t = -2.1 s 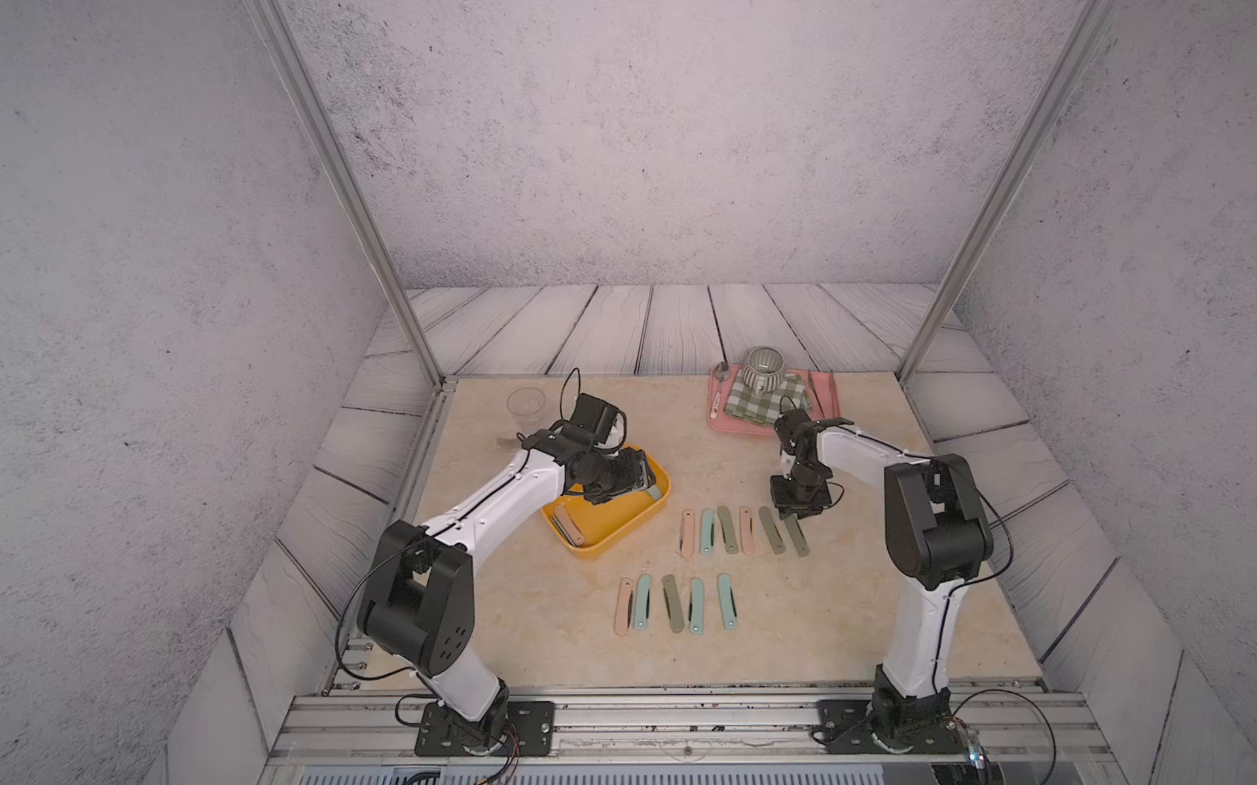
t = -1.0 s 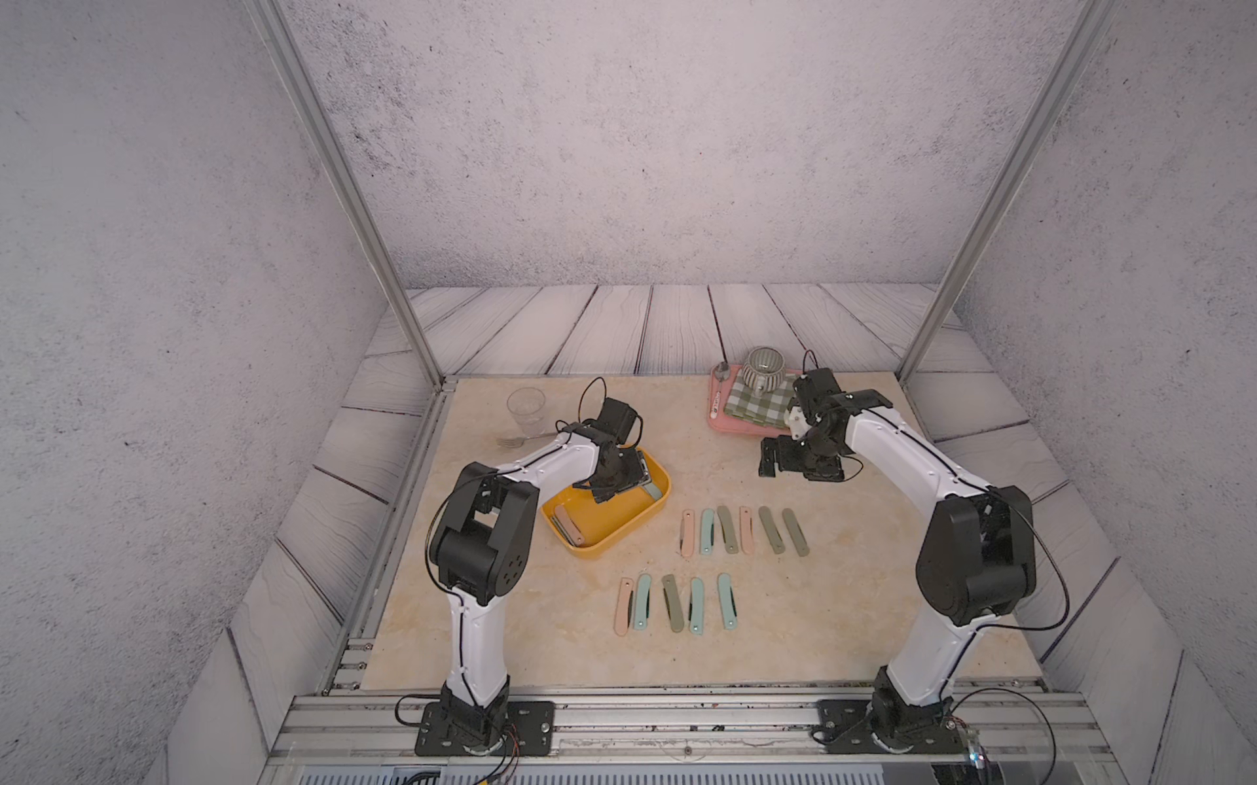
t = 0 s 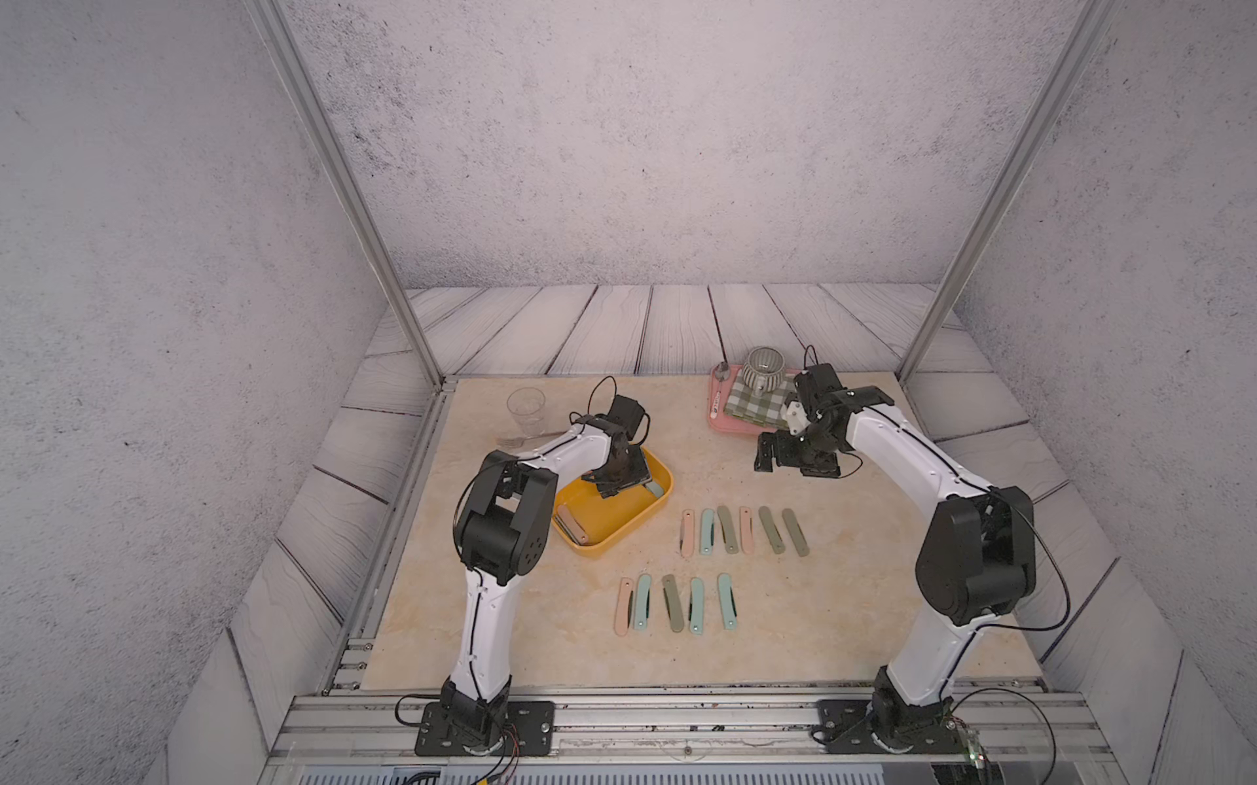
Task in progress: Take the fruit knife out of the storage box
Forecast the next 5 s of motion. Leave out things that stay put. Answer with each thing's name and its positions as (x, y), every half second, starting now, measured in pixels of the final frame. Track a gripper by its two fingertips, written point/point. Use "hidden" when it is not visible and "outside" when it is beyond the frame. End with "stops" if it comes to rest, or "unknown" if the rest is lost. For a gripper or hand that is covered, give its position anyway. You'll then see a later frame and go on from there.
teal folding fruit knife: (648, 483) (648, 483) (648, 483) (650, 483) (647, 480) (645, 479) (644, 479) (644, 479) (643, 479) (627, 495) (618, 502)
robot's left gripper: (618, 492)/(644, 482) (615, 495)/(640, 491) (630, 464)/(654, 466) (637, 465)/(659, 469) (632, 479)/(654, 484) (611, 485)/(633, 489) (612, 472)/(636, 474) (621, 468)/(644, 469) (617, 469)/(641, 470) (604, 485)/(627, 485) (597, 481)/(628, 480)

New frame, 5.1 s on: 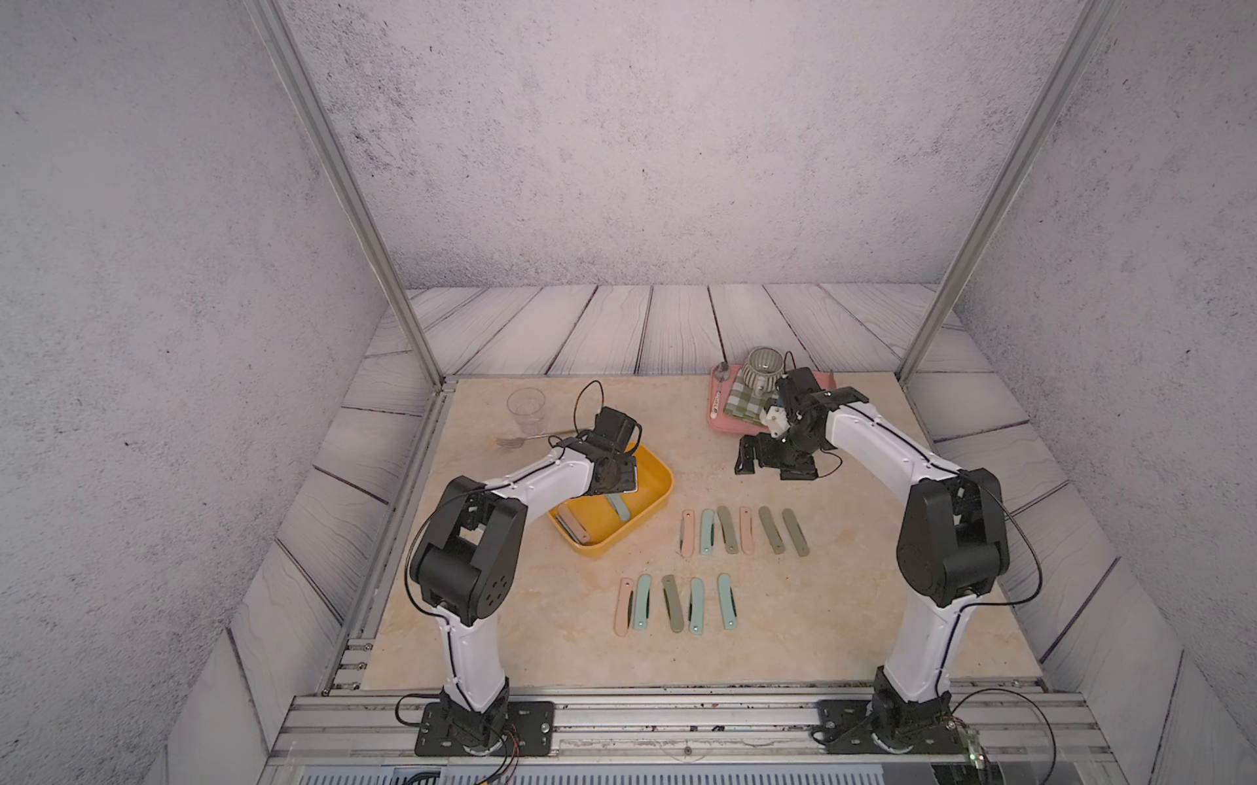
robot's left gripper: (600, 481)/(629, 478) (606, 504)/(631, 500) (610, 505)/(622, 503) (607, 504)/(619, 504) (608, 489)/(620, 488) (616, 486)/(627, 485) (616, 495)/(638, 494) (605, 505)/(632, 504) (599, 504)/(622, 505) (607, 499)/(623, 499) (608, 501)/(620, 501)
robot's right gripper: (735, 471)/(779, 477) (734, 471)/(778, 478) (720, 472)/(762, 481) (700, 469)/(739, 481) (686, 462)/(714, 472) (657, 454)/(676, 462) (646, 464)/(669, 472) (652, 471)/(690, 478) stops

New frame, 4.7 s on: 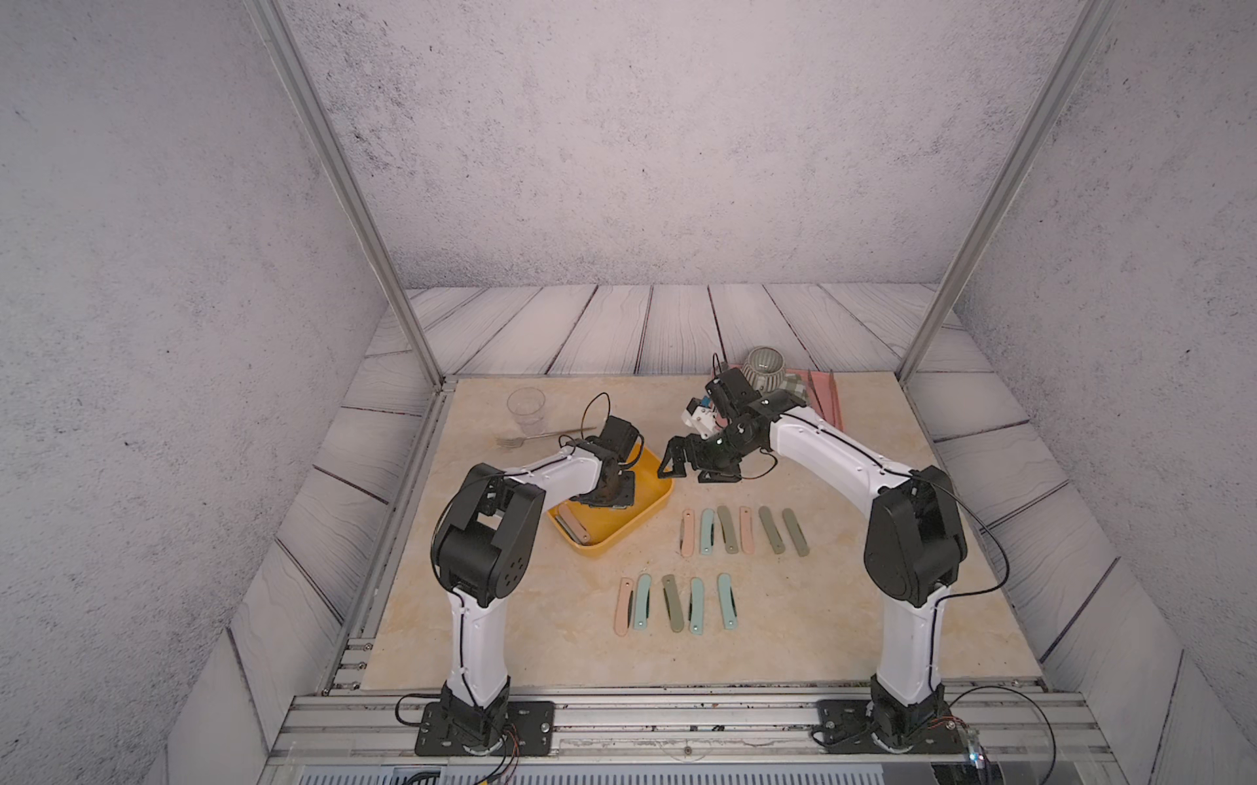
teal folding fruit knife: hidden hidden hidden hidden (633, 484) (643, 488) (647, 490) (647, 492) (675, 520) (722, 565) (754, 597)
robot's left gripper: (608, 500)/(621, 500) (607, 503)/(618, 503) (605, 483)/(618, 483) (612, 488)/(624, 488) (625, 500)/(637, 499) (634, 500)/(646, 499) (638, 500)/(650, 498) (639, 499)/(652, 498) (621, 494)/(654, 492) (604, 498)/(641, 494) (607, 505)/(643, 501)
robot's right gripper: (659, 474)/(699, 479) (659, 474)/(699, 479) (658, 468)/(696, 473) (657, 459)/(676, 463) (645, 455)/(662, 460) (640, 464)/(655, 469) (638, 466)/(648, 469) (639, 469)/(643, 471) (669, 479)/(673, 480) (731, 547)/(737, 548) (747, 583)/(752, 584)

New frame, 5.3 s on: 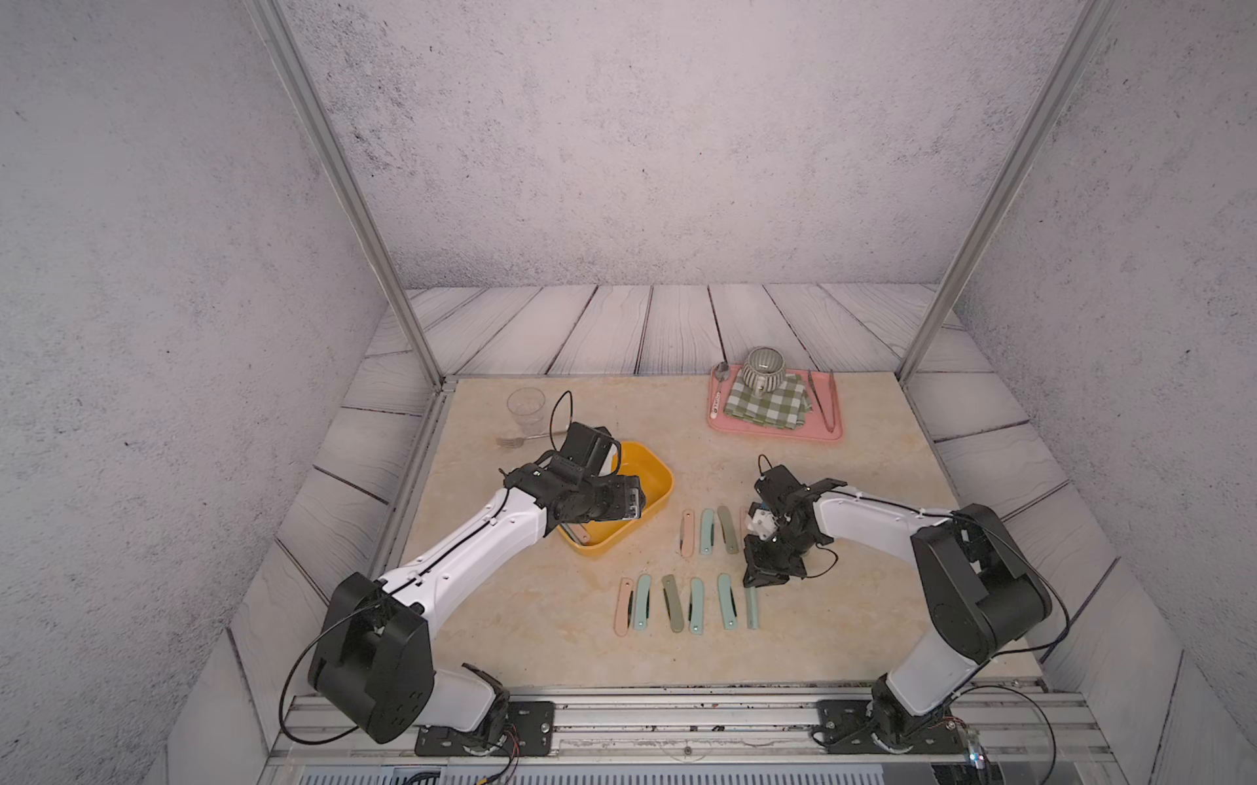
pink folding fruit knife: (570, 526) (570, 526) (570, 526) (570, 526) (570, 526) (570, 526) (574, 526) (576, 526) (583, 523) (590, 519) (595, 514)
robot's left gripper: (608, 504)/(644, 501) (608, 505)/(644, 501) (588, 505)/(630, 499) (575, 512)/(619, 498) (568, 527)/(609, 510) (577, 527)/(609, 512) (579, 516)/(609, 503) (569, 525)/(600, 512) (572, 531)/(602, 518) (584, 521)/(598, 516) (588, 519)/(604, 514)
robot's right gripper: (745, 584)/(751, 585) (746, 583)/(763, 586) (727, 533)/(772, 536) (724, 521)/(771, 521) stops

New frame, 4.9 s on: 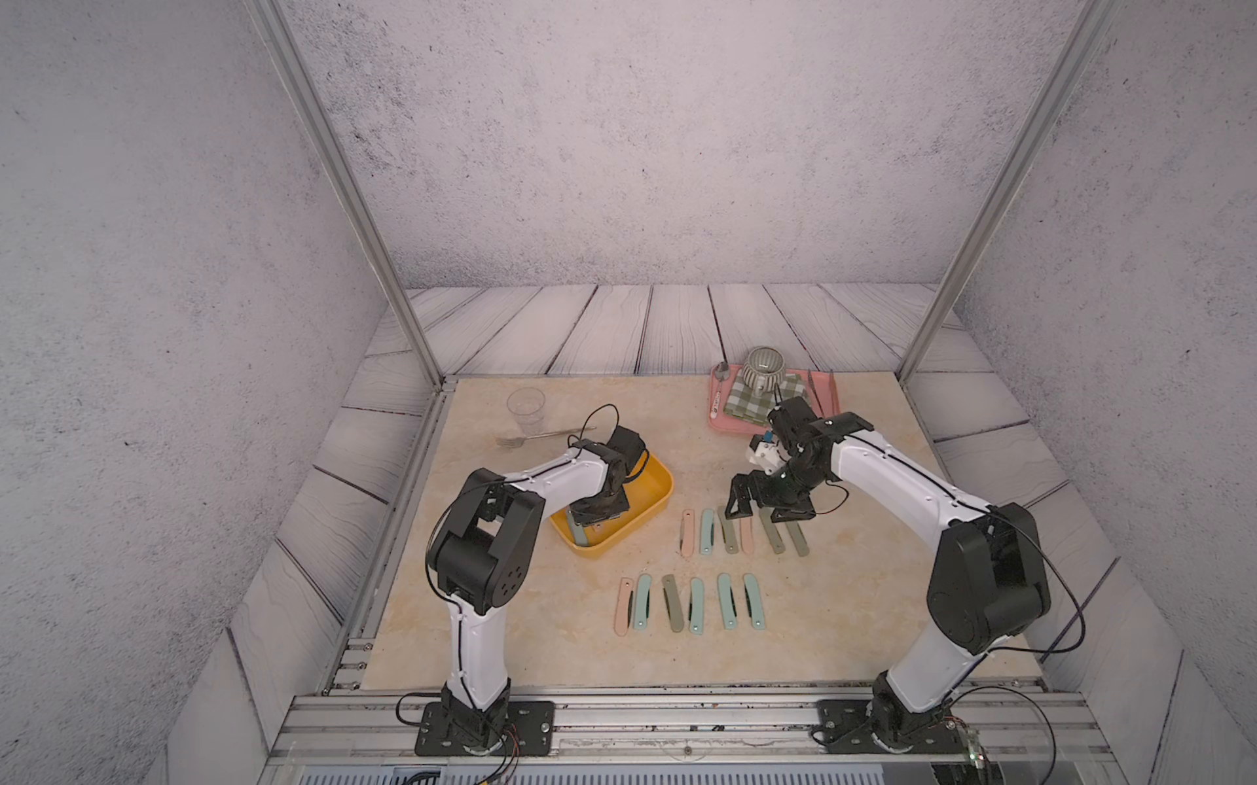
pink folding fruit knife: (595, 514) (597, 514) (597, 514) hidden hidden (635, 487) (663, 487) (667, 491) (673, 496) (708, 511) (758, 552)
robot's left gripper: (589, 518)/(602, 514) (590, 520)/(605, 516) (592, 517)/(604, 515) (593, 500)/(604, 499) (602, 483)/(614, 482) (628, 491)/(640, 490) (654, 501)/(666, 501) (661, 498)/(672, 497) (660, 496)/(675, 495) (640, 494)/(676, 492) (618, 491)/(657, 487)
robot's right gripper: (728, 516)/(772, 520) (727, 516)/(772, 520) (725, 513)/(769, 518) (717, 499)/(759, 506) (707, 475)/(732, 482) (684, 459)/(701, 468) (666, 462)/(682, 470) (659, 468)/(669, 473) (659, 471)/(663, 473) (683, 474)/(688, 476) (752, 536)/(758, 537)

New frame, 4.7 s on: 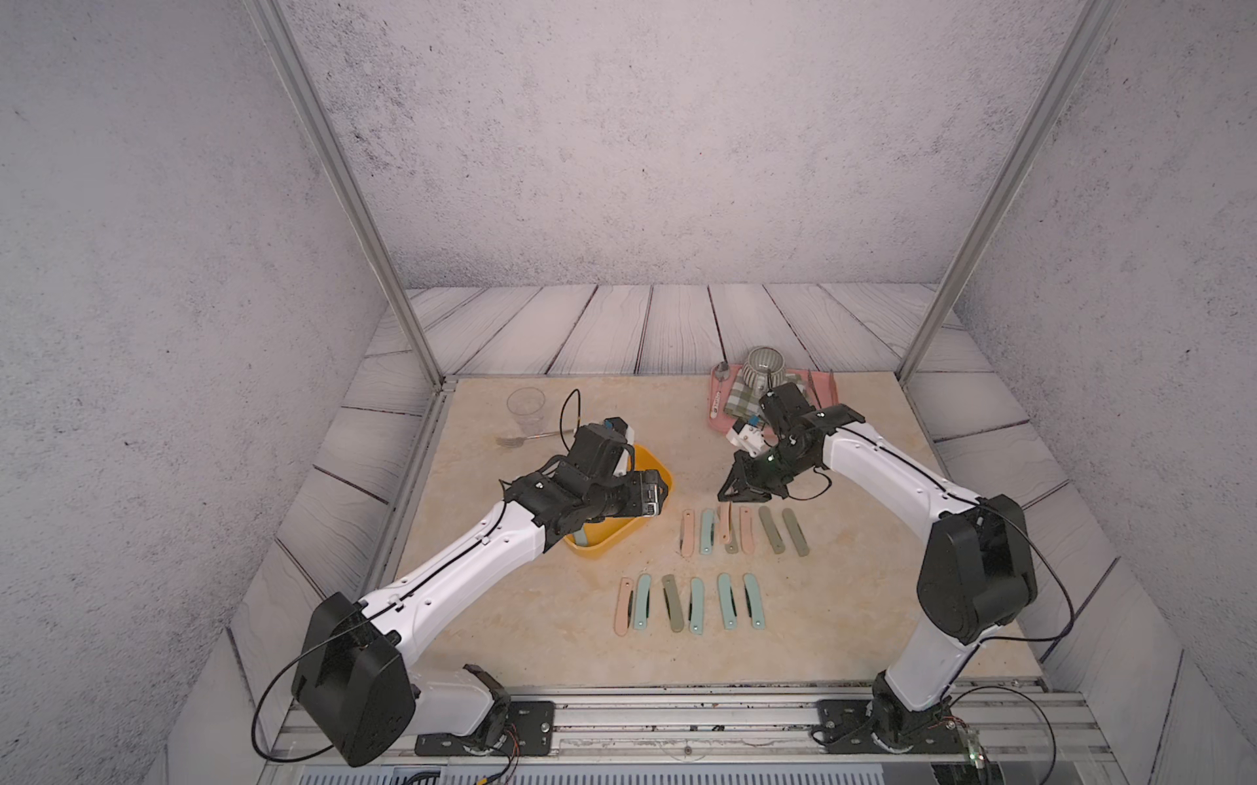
pink folding fruit knife: (725, 518) (773, 573) (778, 592) stops
robot's left gripper: (629, 492)/(667, 491) (611, 490)/(650, 485) (607, 493)/(647, 487) (609, 493)/(647, 487) (609, 494)/(648, 487) (606, 494)/(646, 487) (587, 503)/(636, 493) (576, 505)/(621, 493) (569, 524)/(606, 513) (575, 528)/(605, 517) (589, 522)/(608, 516)
robot's right gripper: (718, 499)/(723, 500) (767, 559)/(773, 560) (773, 578)/(779, 578) (771, 581)/(777, 581) (770, 583)/(782, 584) (768, 578)/(788, 579) (751, 533)/(799, 536) (748, 517)/(796, 519) stops

